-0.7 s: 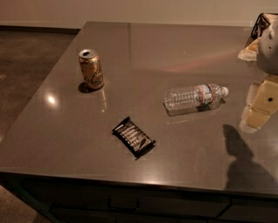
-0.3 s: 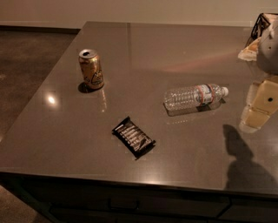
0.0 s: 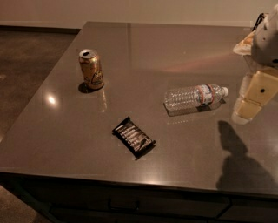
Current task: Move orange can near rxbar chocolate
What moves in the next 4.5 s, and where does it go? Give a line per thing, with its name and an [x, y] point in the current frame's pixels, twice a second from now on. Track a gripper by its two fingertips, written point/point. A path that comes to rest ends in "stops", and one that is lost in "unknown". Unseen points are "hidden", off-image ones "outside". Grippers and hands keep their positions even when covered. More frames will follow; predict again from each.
robot gripper: [238, 121]/[235, 50] [198, 98]/[204, 38] [162, 86]/[177, 35] [131, 80]/[152, 37] [111, 78]/[133, 42] [95, 79]/[118, 46] [86, 81]/[107, 51] [79, 80]/[98, 55] [79, 75]/[93, 58] [81, 68]/[91, 57]

